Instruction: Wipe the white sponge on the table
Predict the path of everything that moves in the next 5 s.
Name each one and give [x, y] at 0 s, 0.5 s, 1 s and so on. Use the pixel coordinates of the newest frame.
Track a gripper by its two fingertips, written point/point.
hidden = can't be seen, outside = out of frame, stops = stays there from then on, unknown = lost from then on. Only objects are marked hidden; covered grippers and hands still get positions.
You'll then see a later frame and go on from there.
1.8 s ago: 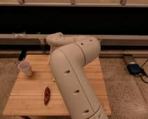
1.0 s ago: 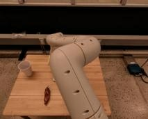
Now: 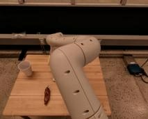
robot's right gripper: [49, 66]/[62, 64] [49, 66]/[62, 64] [49, 66]/[62, 64] [50, 68]/[63, 65] [51, 72]/[65, 69] [54, 72]/[68, 72] [53, 74]/[67, 74] [56, 75]/[63, 75] [60, 75]/[61, 75] [63, 76]/[64, 76] [65, 78]/[66, 78]

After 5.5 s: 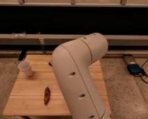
robot's right gripper: [66, 80]/[67, 80] [65, 82]/[66, 82] [61, 83]/[63, 83] [57, 82]/[59, 82] [55, 80]/[56, 80] [55, 79]/[56, 79] [58, 73]/[60, 73] [62, 72]/[63, 72] [66, 73]/[67, 73] [69, 75]/[71, 75] [68, 78]/[69, 78]

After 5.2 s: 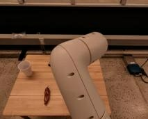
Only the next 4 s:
robot's right gripper: [67, 78]/[68, 79] [64, 79]/[65, 79] [60, 80]/[62, 80] [56, 78]/[57, 78] [51, 77]/[58, 76] [48, 75]/[61, 73] [50, 73]/[64, 72] [52, 72]/[66, 71] [53, 71]/[66, 71]

